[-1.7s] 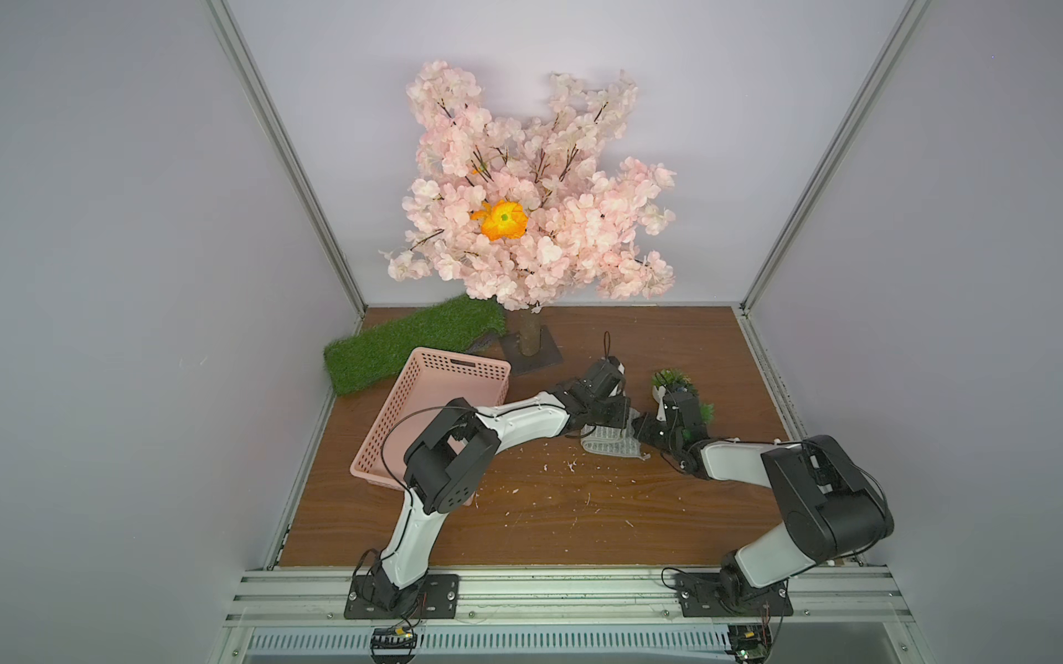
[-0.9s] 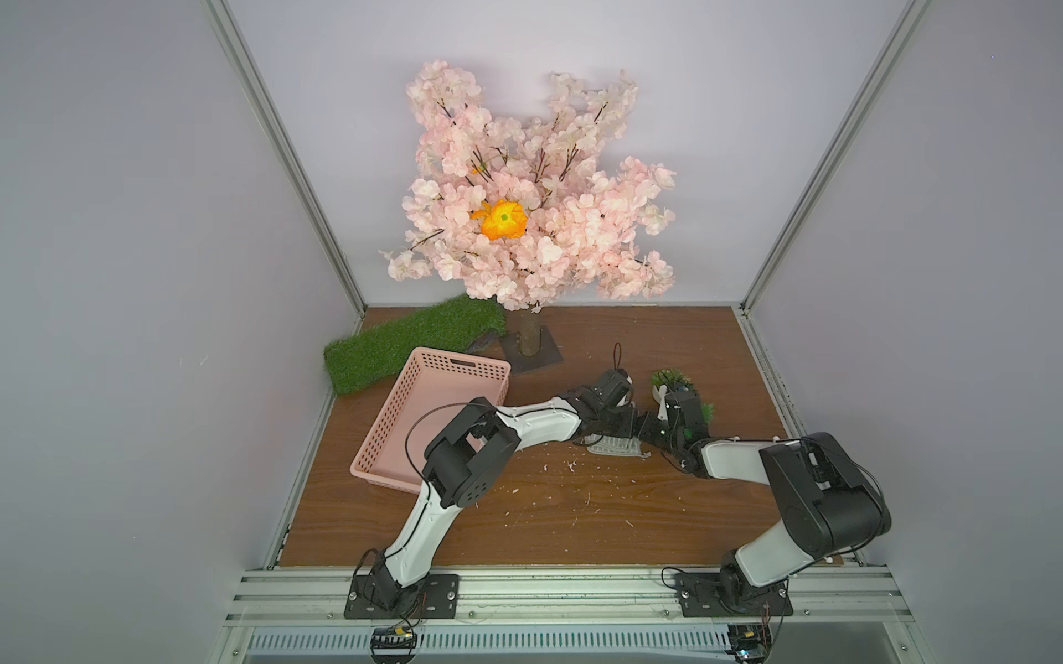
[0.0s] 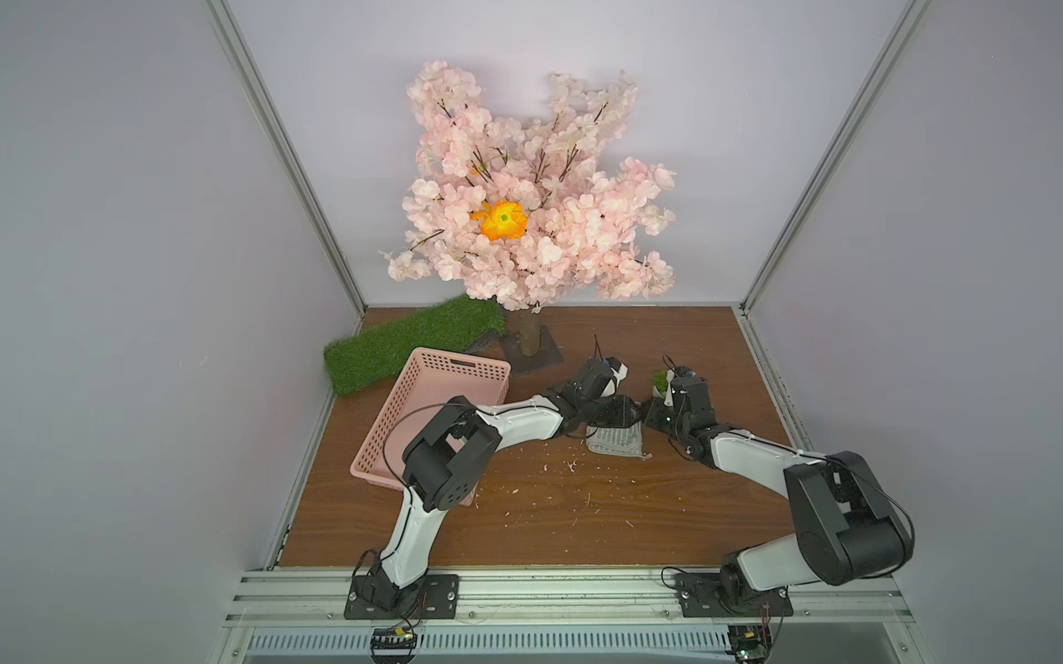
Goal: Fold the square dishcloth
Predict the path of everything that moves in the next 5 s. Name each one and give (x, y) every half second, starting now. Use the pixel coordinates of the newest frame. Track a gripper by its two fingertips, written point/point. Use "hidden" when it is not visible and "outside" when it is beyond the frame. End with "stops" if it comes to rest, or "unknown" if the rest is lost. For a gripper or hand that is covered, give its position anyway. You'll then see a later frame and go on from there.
robot's left gripper: (636, 416)/(644, 416) (611, 418)/(617, 418) (604, 427)/(609, 428) (600, 433)/(606, 434) (601, 439)/(607, 440) (610, 405)/(618, 405) (602, 406)/(608, 406) (592, 402)/(598, 402) (578, 398)/(587, 398) (596, 434)/(600, 434) (597, 438)/(601, 438)
robot's right gripper: (641, 406)/(648, 409) (637, 403)/(641, 404) (622, 417)/(625, 418) (635, 413)/(638, 415) (632, 411)/(636, 413) (636, 420)/(641, 422) (638, 437)/(642, 439) (635, 433)/(640, 435) (626, 404)/(631, 405) (591, 404)/(594, 405) (589, 406)/(592, 407)

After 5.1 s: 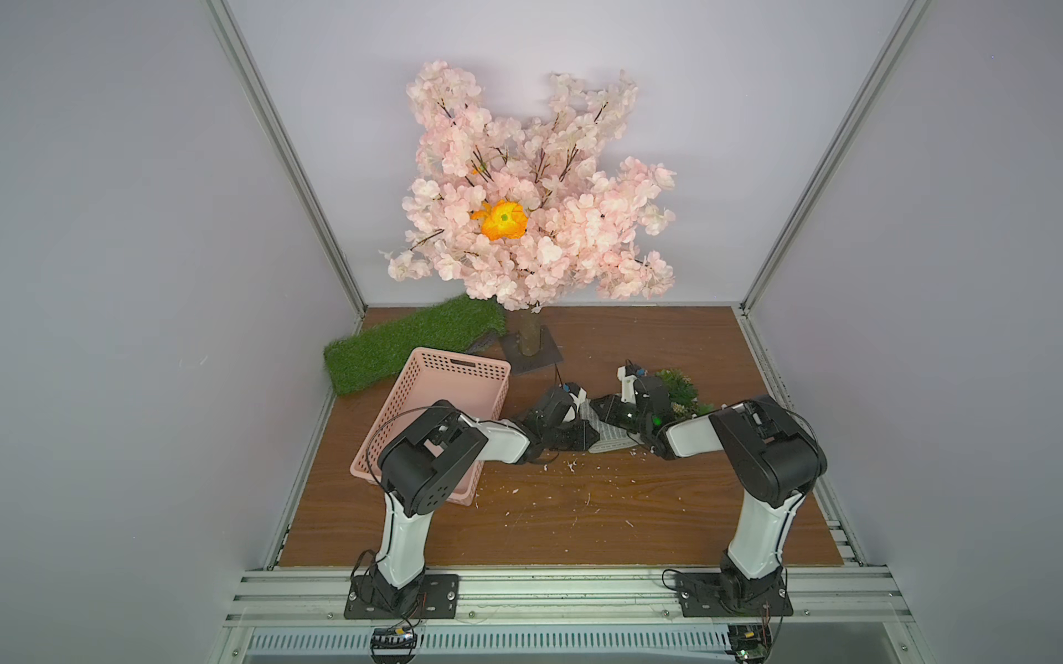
robot's left gripper: (596, 438)/(600, 438) (593, 436)/(598, 436) (588, 414)/(594, 414) (591, 392)/(597, 392) (583, 394)/(589, 394) (577, 373)/(589, 373) (506, 361)/(543, 358) (418, 369)/(457, 359) (407, 375)/(447, 372) (410, 392)/(450, 393) (414, 396)/(453, 397)
robot's right gripper: (592, 402)/(595, 404) (607, 390)/(609, 392) (614, 378)/(617, 379) (624, 403)/(627, 404) (622, 398)/(625, 399) (635, 378)/(646, 381) (684, 348)/(723, 364) (713, 369)/(752, 390) (709, 383)/(750, 400) stops

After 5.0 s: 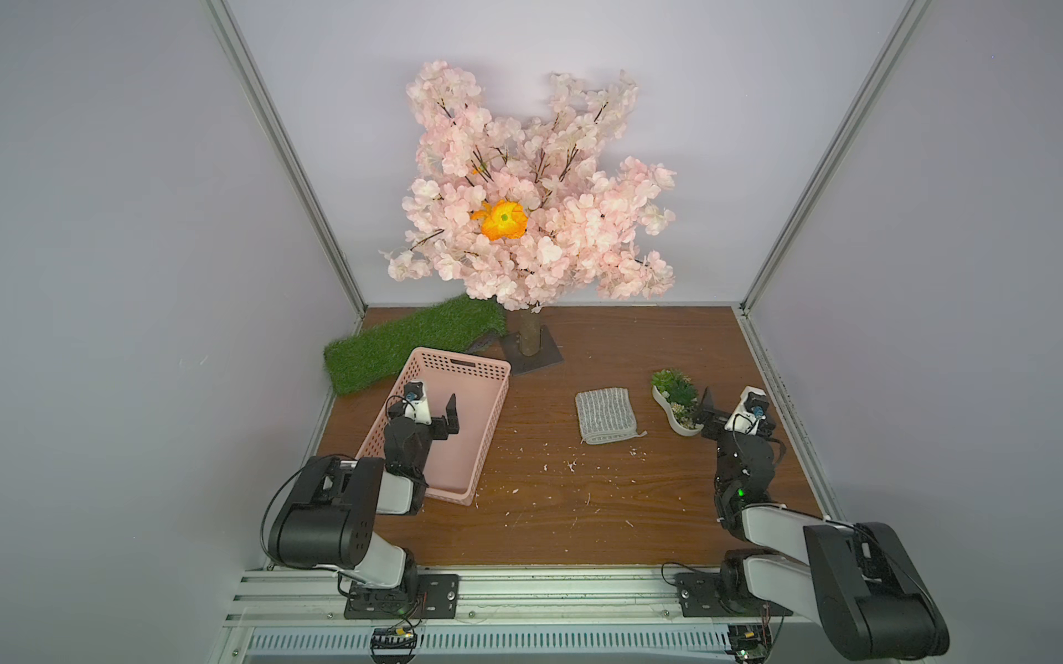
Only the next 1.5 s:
robot's right gripper: (708, 388)/(751, 400) (702, 393)/(745, 401) (686, 383)/(727, 386) (686, 381)/(727, 384)

